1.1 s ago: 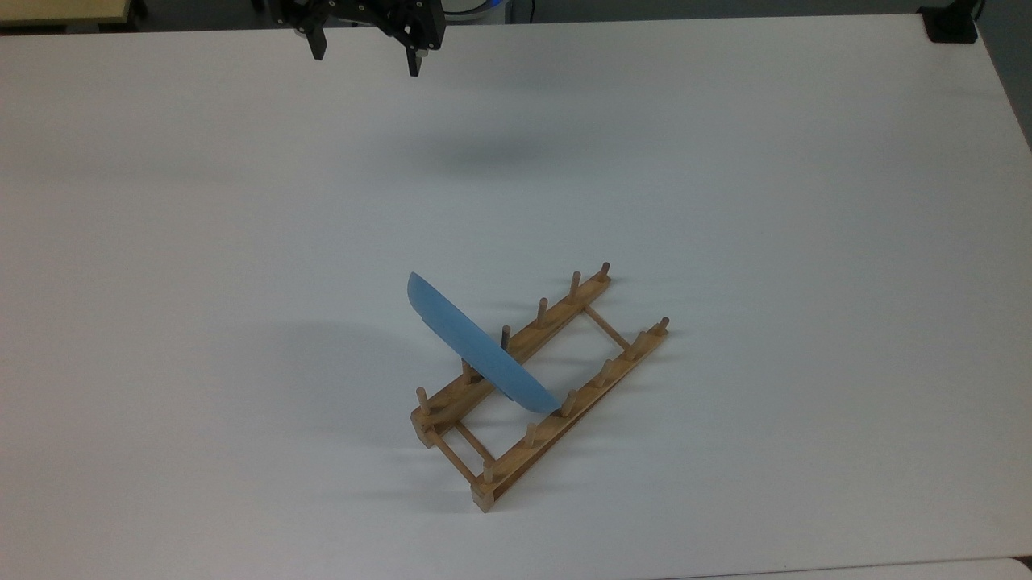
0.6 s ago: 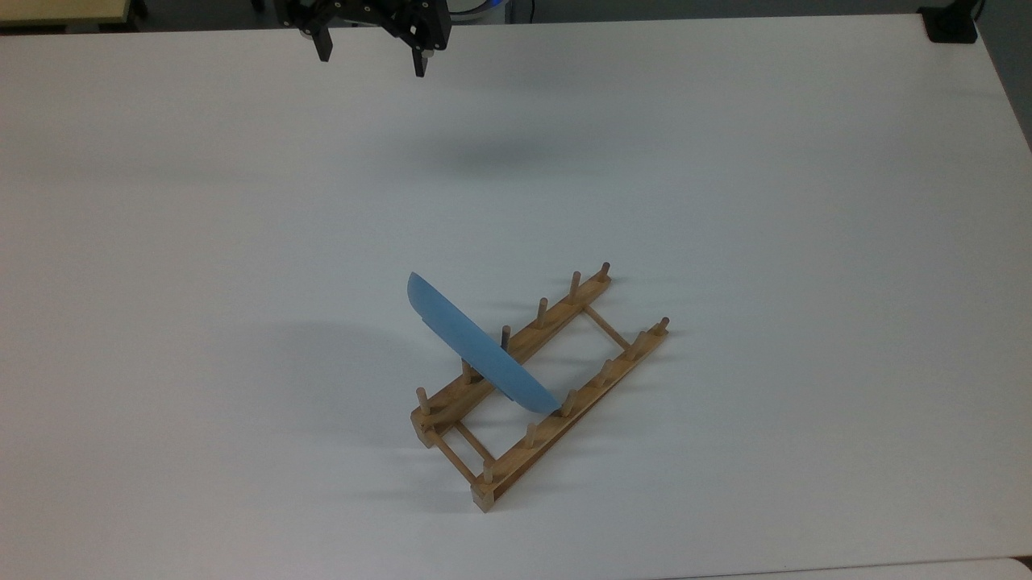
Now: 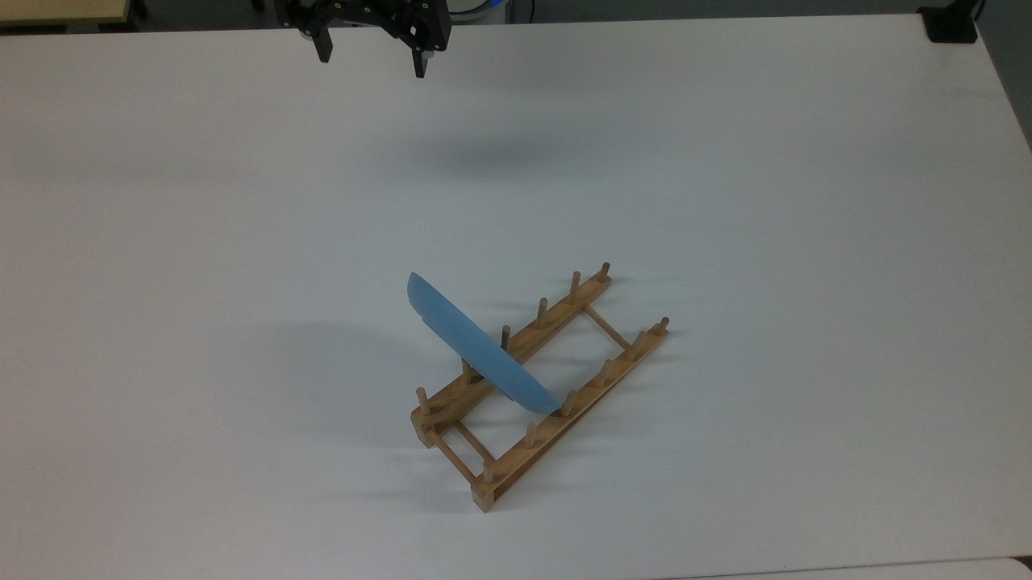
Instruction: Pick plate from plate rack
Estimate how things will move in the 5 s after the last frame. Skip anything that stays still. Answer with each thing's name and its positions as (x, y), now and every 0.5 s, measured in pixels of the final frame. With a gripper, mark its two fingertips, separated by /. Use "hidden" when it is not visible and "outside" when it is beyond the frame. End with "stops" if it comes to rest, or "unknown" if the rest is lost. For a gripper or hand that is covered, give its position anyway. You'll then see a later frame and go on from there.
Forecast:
blue plate: (482, 345) (482, 345) (482, 345) (482, 345) (482, 345) (482, 345) (482, 344) (482, 344) (480, 346) (475, 337) (465, 321)
gripper: (331, 57)/(418, 72) (314, 100)/(405, 114) (323, 148)/(424, 157) (417, 209)/(493, 221) (402, 238)/(465, 251) (402, 279)/(461, 290) (410, 308)/(461, 317) (424, 319)/(442, 322) (430, 321)/(442, 323) (427, 308)/(437, 310) (383, 258)/(391, 261)

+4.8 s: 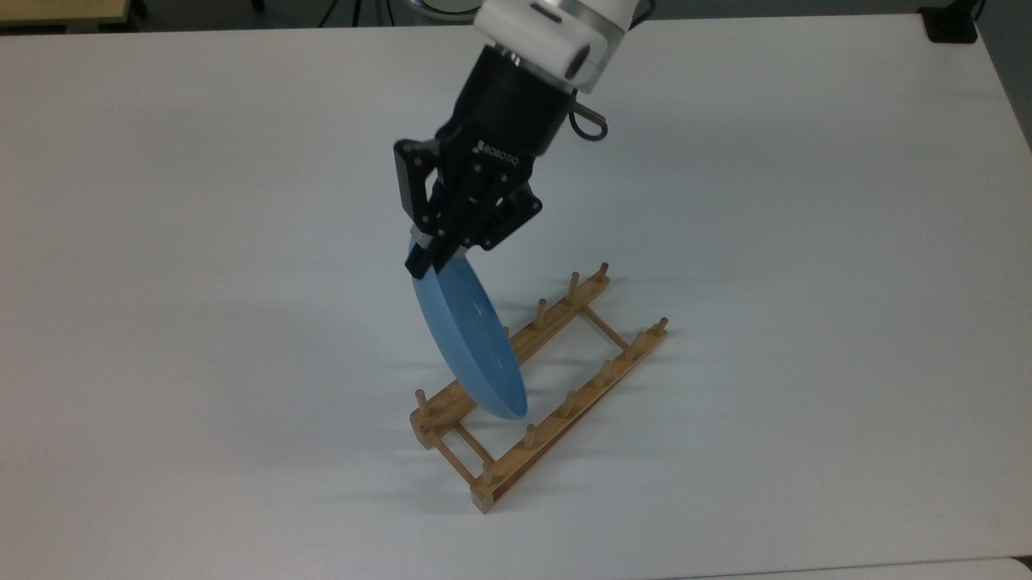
blue plate: (469, 325) (459, 315) (455, 286) (391, 204) (361, 216) (375, 242) (385, 246) stops
gripper: (410, 275)/(419, 278) (380, 263)/(388, 265) (370, 255)/(378, 256) (297, 188)/(304, 187) (275, 215)/(281, 214) (296, 244)/(301, 244) (302, 252)/(316, 251) (280, 251)/(327, 247) (267, 215)/(331, 218) (325, 127)/(406, 140) (342, 71)/(429, 86)

